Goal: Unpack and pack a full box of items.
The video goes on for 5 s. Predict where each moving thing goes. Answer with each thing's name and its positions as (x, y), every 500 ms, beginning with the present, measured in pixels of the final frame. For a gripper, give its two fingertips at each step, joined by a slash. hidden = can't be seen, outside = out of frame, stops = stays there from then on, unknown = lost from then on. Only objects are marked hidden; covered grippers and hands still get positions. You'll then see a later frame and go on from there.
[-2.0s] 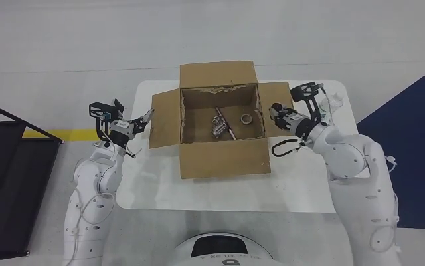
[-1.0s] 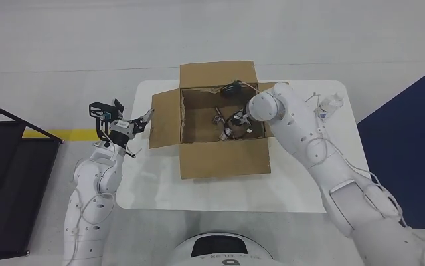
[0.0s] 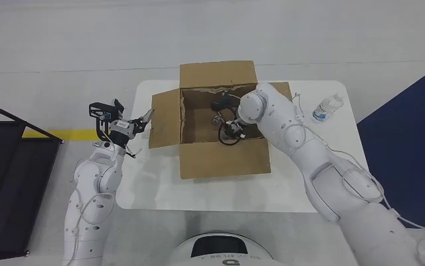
robot's right gripper: (223, 138)/(234, 131) (224, 125)/(225, 125) (224, 119)/(224, 118) (213, 134)/(238, 122) (209, 140)/(235, 126) (210, 137)/(230, 127) (218, 122)/(219, 122) (212, 117)/(226, 112) (207, 119)/(234, 108) (200, 135)/(228, 121) (202, 146)/(230, 133)

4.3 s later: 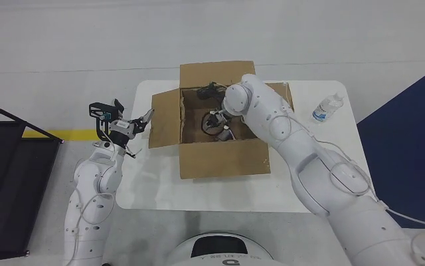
metal cylindrical part: (223, 135) (221, 135) (218, 134) (216, 134) (210, 132) (202, 129) (204, 127) (209, 125) (204, 126) (202, 122) (202, 116)
robot's right gripper: (201, 130)/(228, 116) (201, 143)/(229, 129) (203, 145)/(227, 133) (209, 131)/(214, 129) (207, 126)/(212, 124) (215, 127)/(215, 126) (201, 131)/(223, 122) (200, 131)/(228, 119) (195, 131)/(224, 119) (200, 128)/(218, 122) (204, 125)/(214, 122)

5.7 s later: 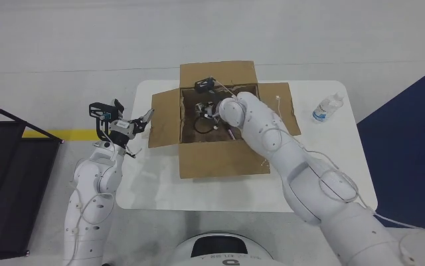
metal cylindrical part: (201, 108) (200, 110) (212, 104) (234, 105) (277, 97) (326, 108) (326, 117) (323, 127) (321, 129) stops
robot's right gripper: (197, 112)/(206, 108) (196, 115)/(205, 109) (201, 106)/(210, 101) (228, 111)/(237, 104) (269, 102)/(277, 96) (321, 108)/(329, 110) (321, 119)/(328, 121) (316, 126)/(324, 126) (316, 127)/(325, 126) (316, 128)/(326, 128) (314, 132)/(323, 132)

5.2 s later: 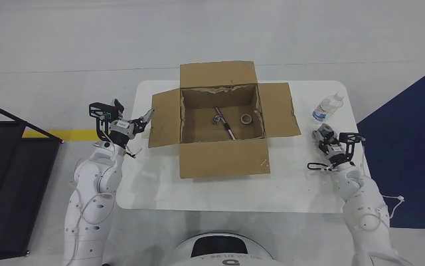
robot's right gripper: (315, 133)/(324, 133) (309, 141)/(335, 137) (310, 141)/(329, 137) (313, 133)/(331, 127) (292, 119)/(303, 112) (291, 119)/(300, 111) (231, 109)/(240, 105) (201, 116)/(226, 112) (215, 121)/(229, 117) (219, 128)/(231, 122) (223, 124)/(223, 124)

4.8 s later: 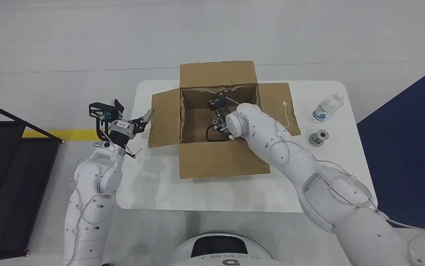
long metal rod: (224, 124) (214, 118) (209, 113) (267, 106) (315, 107) (307, 132) (300, 140) (298, 143) stops
robot's right gripper: (222, 128)/(226, 126) (214, 118)/(214, 118) (208, 111)/(208, 111) (254, 84)/(254, 84) (314, 106)/(315, 106) (305, 129)/(305, 129) (300, 136)/(300, 136) (296, 140)/(300, 142) (299, 137)/(310, 144) (340, 130)/(347, 124) (238, 102)/(258, 98)

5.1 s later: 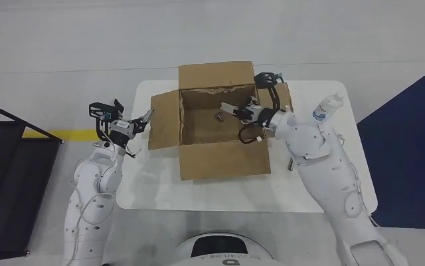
small metal bolt: (219, 117) (219, 117) (219, 117) (217, 115) (211, 110) (221, 104) (292, 97) (331, 128) (328, 137) (325, 147) (322, 154)
robot's right gripper: (220, 106)/(245, 102) (205, 118)/(233, 107) (211, 121)/(225, 115) (216, 118)/(217, 117) (205, 111)/(206, 111) (222, 110)/(223, 109) (289, 104)/(290, 104) (329, 130)/(330, 131) (333, 144)/(333, 144) (324, 149)/(325, 149) (316, 142)/(336, 160)

